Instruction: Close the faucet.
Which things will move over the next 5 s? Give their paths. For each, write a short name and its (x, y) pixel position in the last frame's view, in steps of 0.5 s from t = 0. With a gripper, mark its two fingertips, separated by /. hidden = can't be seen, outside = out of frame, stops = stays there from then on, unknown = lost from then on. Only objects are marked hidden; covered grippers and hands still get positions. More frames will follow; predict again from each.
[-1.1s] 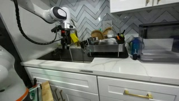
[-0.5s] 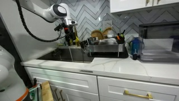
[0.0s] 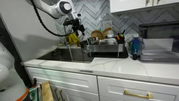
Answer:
gripper: (84, 35)/(79, 36) (83, 37)/(77, 35) (83, 36)/(77, 35) (83, 36)/(76, 34) (83, 37)/(77, 36) (83, 37)/(77, 35) (83, 38)/(77, 35) (82, 38)/(77, 36) (82, 38)/(76, 35) (81, 38)/(76, 34) (82, 35)/(76, 32)

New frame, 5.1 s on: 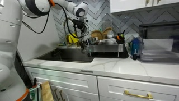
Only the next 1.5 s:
gripper: (81, 34)/(75, 31) (78, 34)/(71, 31) (77, 37)/(70, 34) (78, 38)/(71, 35)

